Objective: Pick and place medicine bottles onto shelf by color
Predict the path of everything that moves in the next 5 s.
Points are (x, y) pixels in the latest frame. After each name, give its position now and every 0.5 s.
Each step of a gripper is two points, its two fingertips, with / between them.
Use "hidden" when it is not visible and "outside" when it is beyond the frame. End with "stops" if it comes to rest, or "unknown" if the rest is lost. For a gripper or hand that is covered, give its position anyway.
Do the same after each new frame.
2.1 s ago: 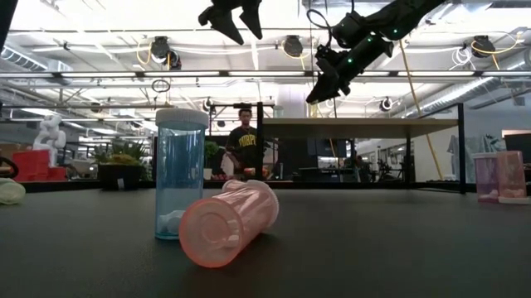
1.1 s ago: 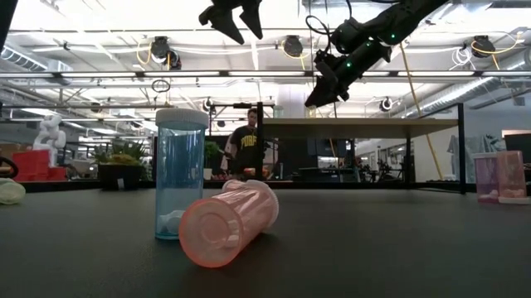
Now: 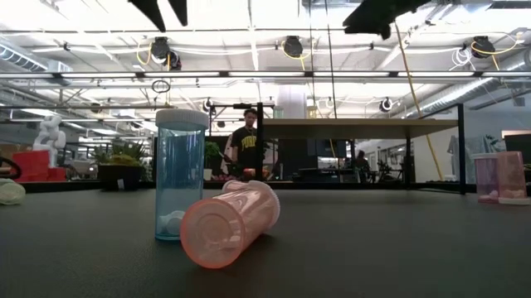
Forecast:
robot's left gripper: (165, 35)/(185, 30) (146, 54)/(173, 48) (105, 53)/(137, 48) (57, 87)/(75, 65) outside outside outside outside outside outside outside
robot's right gripper: (343, 24)/(345, 31) (360, 28)/(360, 38) (369, 23)/(366, 36) (344, 21)/(345, 34) (321, 11)/(322, 27) (330, 5)/(330, 21) (330, 8)/(330, 23) (330, 8)/(330, 24) (331, 6)/(331, 22) outside/(344, 7) outside/(344, 10)

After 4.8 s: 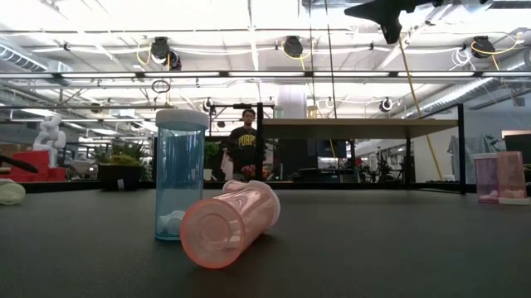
pink pill bottle with white cap: hidden hidden hidden hidden hidden hidden hidden hidden hidden (41, 91) (170, 12)
robot's left gripper: outside outside outside outside outside outside outside outside/(6, 162) outside/(3, 160) (55, 76)/(58, 73) (180, 0)/outside
robot's right gripper: outside/(345, 12) outside/(346, 14) (348, 25)/(345, 37) (350, 43)/(347, 54) (350, 42)/(348, 53) (349, 36)/(347, 48) (350, 35)/(347, 48) (351, 32)/(347, 46) (352, 25)/(348, 40) (351, 0)/(347, 18) outside

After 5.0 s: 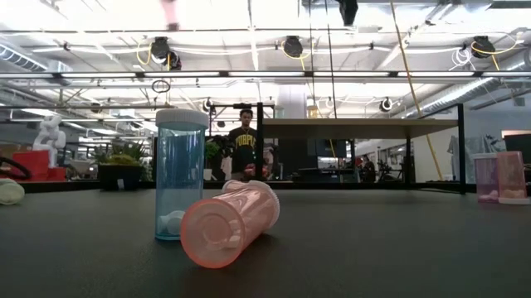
pink pill bottle with white cap: (170, 12) hidden (268, 28) (264, 42) (267, 42) (269, 41) (269, 41) (295, 58) (328, 80) (334, 104) (336, 109)
robot's left gripper: (180, 0)/outside outside (267, 23)/(270, 16) (262, 37)/(264, 31) (267, 38)/(269, 31) (268, 34)/(270, 27) (266, 32)/(270, 22) (237, 13)/outside (238, 24)/(250, 14) (237, 30)/(249, 22) (233, 37)/(245, 31)
robot's right gripper: outside outside/(299, 2) (278, 19)/(277, 34) (267, 37)/(269, 48) (268, 38)/(269, 47) (268, 40)/(269, 47) (268, 40)/(269, 46) (305, 46)/(307, 51) (332, 87)/(337, 89) (332, 106)/(337, 108) (337, 114)/(343, 115)

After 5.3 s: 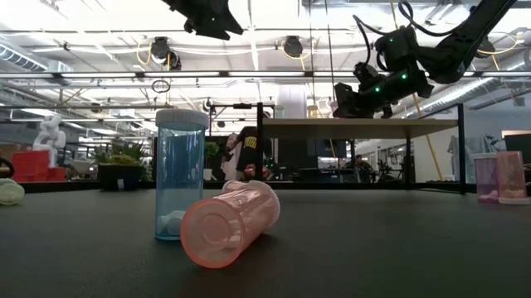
robot's left gripper: (231, 39)/(243, 34) (231, 39)/(243, 34) (231, 41)/(242, 36) (231, 41)/(242, 37) (231, 41)/(242, 37) (230, 43)/(241, 39) (229, 45)/(240, 40) (225, 43)/(238, 35) (211, 25)/(229, 8) (208, 25)/outside (183, 16)/outside
robot's right gripper: (335, 115)/(341, 116) (334, 120)/(339, 121) (334, 119)/(339, 120) (334, 120)/(341, 122) (334, 119)/(342, 121) (334, 111)/(342, 113) (332, 98)/(346, 102) (344, 58)/(356, 64) (342, 3)/(351, 11) outside/(343, 8) outside

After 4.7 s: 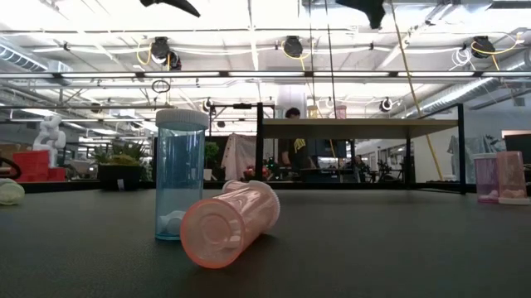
robot's left gripper: (201, 17)/outside (161, 11)/outside outside (73, 18)/outside (22, 41)/outside (13, 32)/outside (42, 36)/outside (58, 34)/outside (61, 36)/outside (62, 36)/outside (68, 42)/(71, 5)
robot's right gripper: outside outside outside outside outside outside/(234, 8) (415, 45)/(430, 60) (472, 66)/(491, 74) (434, 65)/(453, 86) (399, 62)/(425, 95) (483, 58)/(519, 78)

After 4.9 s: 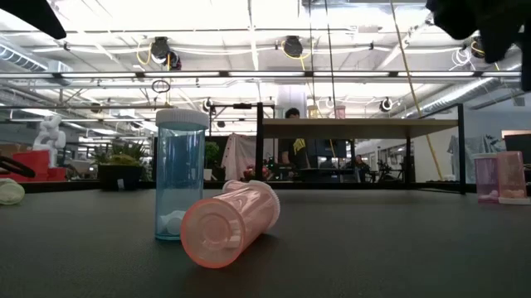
orange pill bottle with white cap: (512, 177) (512, 177) (512, 177) (512, 177) (512, 177) (512, 177) (513, 178) (514, 178) (516, 178) (517, 177) (481, 147)
robot's left gripper: (65, 39)/outside (71, 47)/(77, 12) (57, 43)/outside (50, 34)/outside (46, 28)/outside (59, 28)/outside (74, 33)/outside (86, 41)/outside (87, 41)/outside (98, 47)/outside (100, 47)/outside
robot's right gripper: (495, 60)/outside (400, 26)/(423, 60) (298, 47)/(338, 94) (291, 77)/(344, 125) (470, 85)/(492, 96) (498, 106)/(524, 110) (509, 155)/outside (503, 156)/(521, 158) (507, 168)/(522, 171) (511, 168)/(523, 170) (510, 165)/(522, 168)

